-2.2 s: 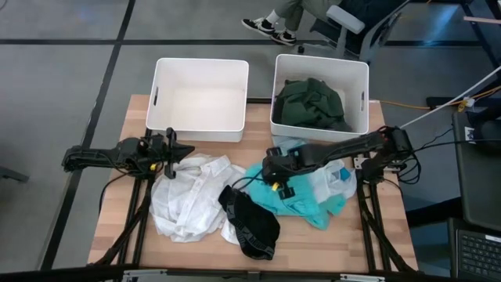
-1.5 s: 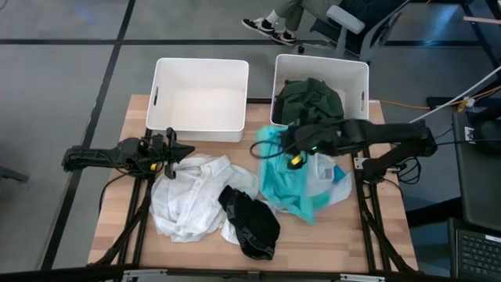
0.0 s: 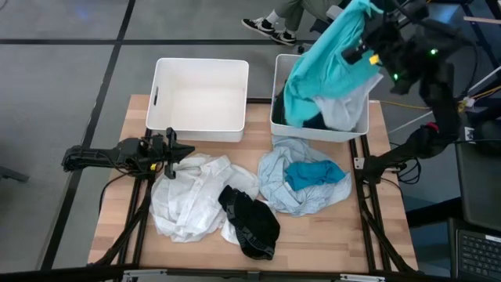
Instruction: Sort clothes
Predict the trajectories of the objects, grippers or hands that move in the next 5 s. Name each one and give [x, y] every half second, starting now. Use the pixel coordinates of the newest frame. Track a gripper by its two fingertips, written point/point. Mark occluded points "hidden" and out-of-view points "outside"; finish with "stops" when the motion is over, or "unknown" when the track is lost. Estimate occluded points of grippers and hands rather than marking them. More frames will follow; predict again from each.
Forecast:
turquoise shorts with white lining: [333, 69] [328, 79] [323, 89] [323, 97] [323, 102] [323, 104] [321, 104] stops
robot's right gripper: [365, 8]/[366, 7] [350, 27]/[351, 26] [335, 56]/[335, 56] [325, 82]/[326, 82] [319, 97]/[319, 96] [316, 104]/[316, 104] [315, 103]/[317, 101] [315, 94]/[323, 88] [314, 89]/[325, 81] [307, 110]/[316, 100] [301, 143]/[306, 129]

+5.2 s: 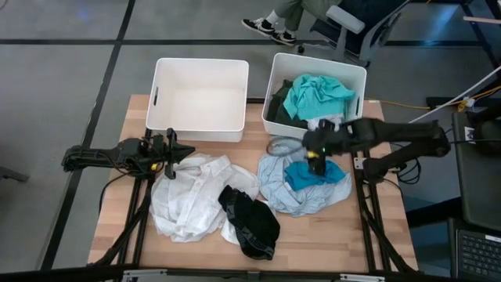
small teal blue garment: [315, 174] [315, 174] [315, 174] [312, 174] [310, 174] [308, 172] [301, 164] [297, 148] [304, 112] [319, 101] [326, 110]
robot's right gripper: [304, 158]/[308, 143] [310, 175]/[314, 161] [310, 183]/[313, 170] [308, 184]/[311, 171] [309, 180]/[310, 174] [309, 178]/[310, 176] [304, 168]/[305, 166] [296, 152]/[296, 149] [305, 105]/[306, 103] [321, 95]/[322, 93] [320, 108]/[321, 106]

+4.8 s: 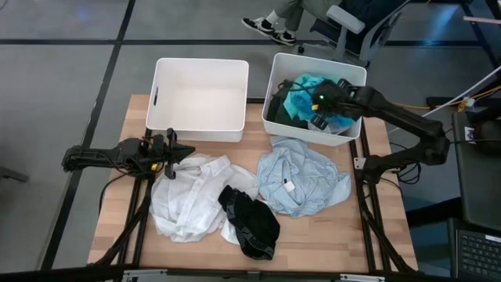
robot's right gripper: [322, 104]/[323, 102] [320, 112]/[322, 109] [316, 118]/[323, 108] [317, 109]/[326, 97] [300, 126]/[307, 113] [291, 159]/[294, 145] [288, 172]/[292, 159] [286, 181]/[290, 169] [288, 182]/[293, 171] [289, 179]/[291, 174] [289, 173]/[290, 171]

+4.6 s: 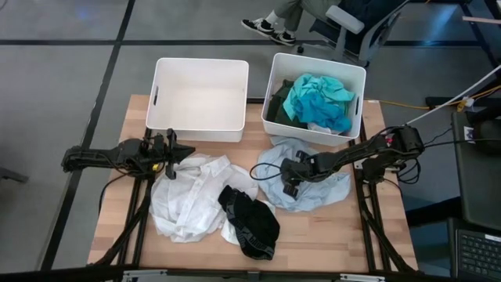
light blue shirt: [302, 175] [301, 174] [301, 175] [295, 171] [285, 162] [280, 137] [301, 95] [330, 70] [340, 63] [337, 66] [328, 84]
robot's right gripper: [289, 177]/[291, 174] [289, 173]/[290, 171] [286, 174]/[287, 173] [282, 165]/[283, 164] [279, 149]/[279, 147] [287, 114]/[288, 112] [326, 59]/[327, 58] outside outside outside [329, 46]/[331, 44]

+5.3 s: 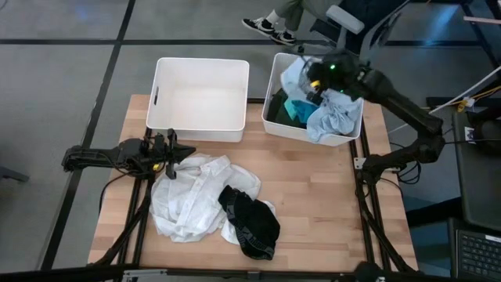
robot's left gripper: [196, 149]/[196, 149] [196, 149]/[196, 149] [196, 149]/[196, 149] [196, 149]/[196, 149] [196, 149]/[196, 149] [196, 149]/[196, 149] [196, 149]/[196, 149] [196, 149]/[196, 149] [196, 151]/[196, 152] [205, 153]/[205, 153] [215, 162]/[215, 162]
robot's right gripper: [313, 73]/[314, 72] [303, 95]/[303, 93] [301, 91]/[305, 85] [307, 107]/[311, 96] [322, 134]/[325, 122] [320, 122]/[323, 110] [317, 128]/[320, 117] [314, 112]/[319, 101] [292, 144]/[294, 132] [277, 178]/[277, 165] [280, 182]/[282, 169]

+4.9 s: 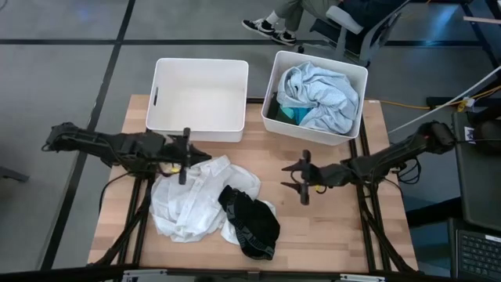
white shirt: [200, 196] [200, 196] [200, 196] [200, 196] [202, 196] [205, 197] [214, 193] [226, 179] [236, 163] [246, 148] [243, 133]
black garment: [251, 222] [251, 222] [251, 222] [251, 223] [252, 225] [254, 227] [256, 230] stops
robot's left gripper: [212, 157]/[212, 157] [227, 176]/[227, 176] [215, 166]/[217, 177] [203, 165]/[212, 174] [208, 176]/[216, 184] [213, 180]/[214, 181] [225, 176]/[225, 177] [232, 161]/[232, 162] [236, 147]/[237, 147] [239, 129]/[239, 130] [229, 111]/[230, 112]
robot's right gripper: [280, 183]/[282, 170] [275, 185]/[276, 173] [272, 199]/[273, 187] [273, 199]/[276, 188] [272, 197]/[276, 186] [269, 189]/[274, 179] stops

